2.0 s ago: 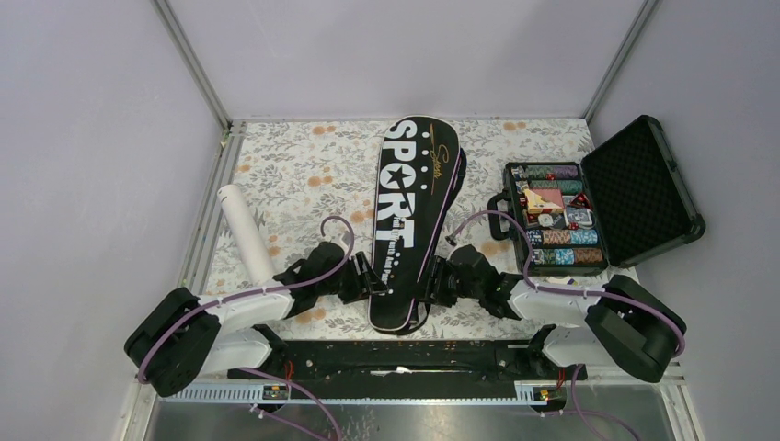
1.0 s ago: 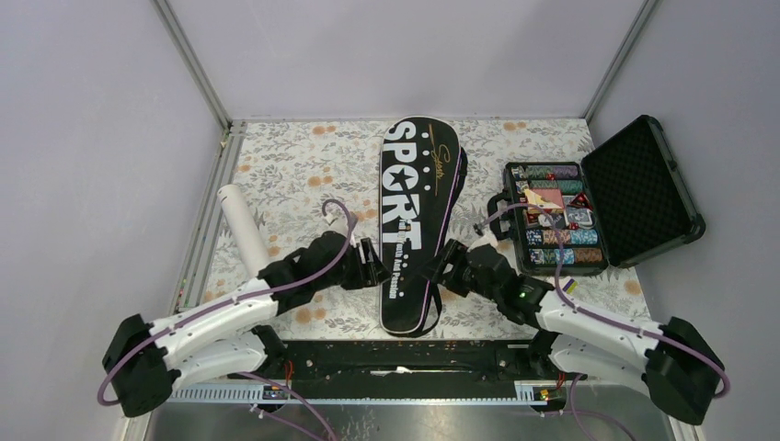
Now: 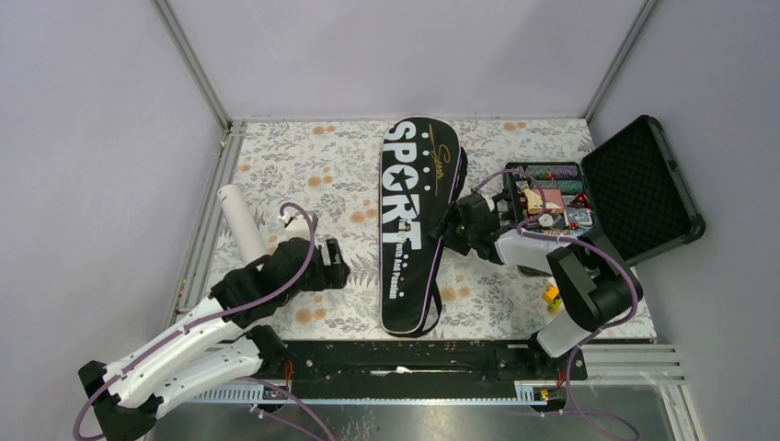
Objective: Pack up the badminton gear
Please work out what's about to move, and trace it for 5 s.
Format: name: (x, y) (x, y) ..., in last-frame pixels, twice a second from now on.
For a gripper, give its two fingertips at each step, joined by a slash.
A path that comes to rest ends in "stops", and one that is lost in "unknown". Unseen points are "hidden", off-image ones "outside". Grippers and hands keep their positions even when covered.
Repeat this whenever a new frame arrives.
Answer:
black SPORT racket bag: (416, 216) (413, 220) (401, 233) (400, 236) (395, 240) (386, 247) (380, 253) (375, 256) (372, 258) stops
robot's left gripper: (318, 269)/(347, 269) (343, 271)/(369, 277) (377, 271)/(411, 286) (390, 274)/(409, 283) (383, 282)/(385, 282) (358, 287)/(359, 288) (346, 297)/(348, 298) (337, 296)/(338, 296) stops
robot's right gripper: (430, 233)/(445, 242) (428, 238)/(428, 238) (409, 245)/(409, 245) (408, 241)/(408, 241) (409, 228)/(425, 238) (468, 213)/(492, 216) (451, 231)/(473, 237) (441, 225)/(458, 230) (431, 214)/(433, 215) (419, 182)/(423, 185) (400, 188)/(421, 193)

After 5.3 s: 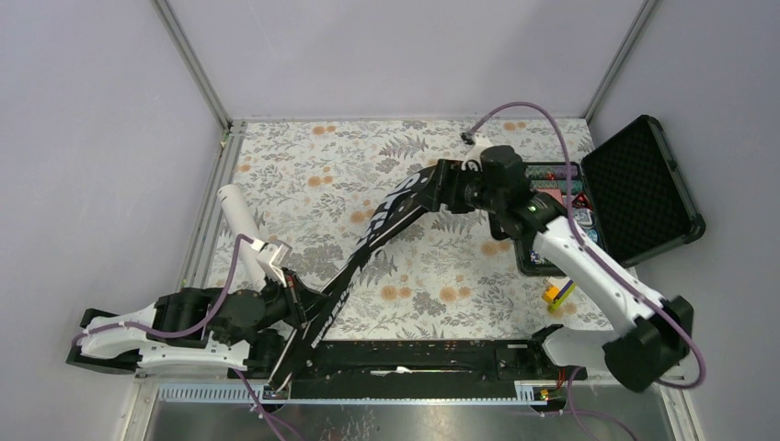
black SPORT racket bag: (367, 257) (367, 253) (367, 254) (367, 255) (367, 255) (367, 254) (369, 252) (380, 248) (390, 243) (405, 238) (408, 225)
robot's left gripper: (332, 298)/(333, 298) (330, 298)/(331, 298) (329, 299)/(330, 299) (330, 300)/(331, 300) (330, 299)/(331, 300) (330, 299)/(331, 300) (333, 297)/(334, 298) (343, 293)/(344, 293) (361, 288)/(363, 289) (392, 273)/(397, 275) (367, 267)/(389, 292)
robot's right gripper: (416, 198)/(439, 198) (452, 219)/(472, 209) (454, 214)/(469, 202) (456, 202)/(468, 192) (459, 197)/(463, 193) (459, 192)/(459, 192) (451, 196)/(451, 196) (426, 212)/(426, 212) (401, 244)/(401, 244) (418, 262)/(418, 262) (429, 252)/(429, 252)

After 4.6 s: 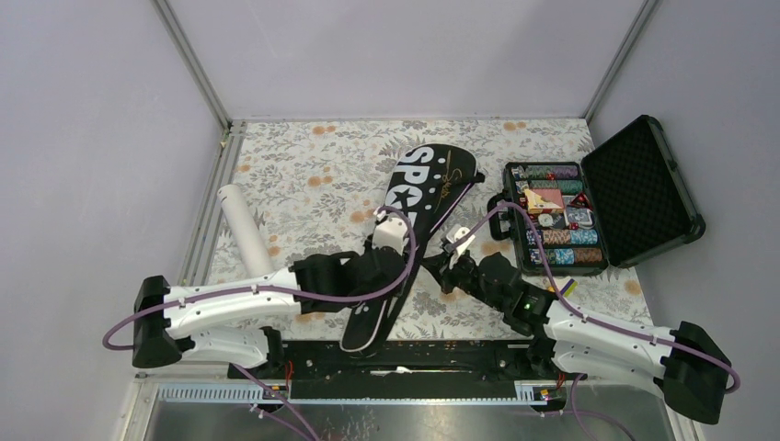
black SPORT racket bag: (408, 236) (407, 223) (409, 213) (410, 210) (410, 208) (409, 207) (409, 208) (407, 208) (407, 205) stops
robot's left gripper: (391, 267)/(405, 273) (363, 275)/(385, 308) (361, 290)/(379, 327) (358, 286)/(377, 322) (363, 290)/(380, 325) (360, 283)/(380, 317) (368, 281)/(388, 316) (362, 282)/(372, 297) (361, 280)/(372, 294) (366, 274)/(377, 286) (368, 274)/(378, 286)
robot's right gripper: (421, 260)/(421, 260) (425, 245)/(425, 245) (416, 222)/(416, 222) (418, 221)/(418, 221) (420, 216)/(420, 216) (423, 213)/(423, 213) (422, 211)/(422, 211) (420, 213)/(420, 213) (409, 245)/(409, 245) (398, 282)/(398, 282) (389, 295)/(389, 295)

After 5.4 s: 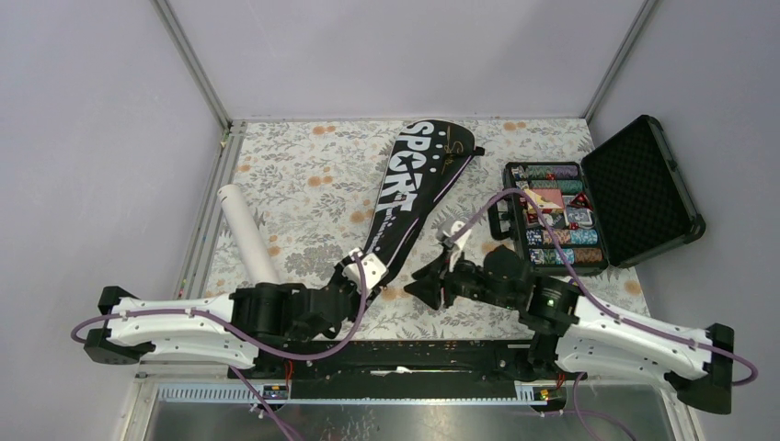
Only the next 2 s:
robot's left gripper: (366, 274)/(377, 286) (370, 280)/(384, 291) (377, 277)/(408, 301) (330, 245)/(365, 261) (295, 242)/(324, 254)
robot's right gripper: (404, 287)/(411, 275) (462, 277)/(491, 260) (481, 273)/(517, 265) (495, 268)/(531, 263) (506, 262)/(541, 257)

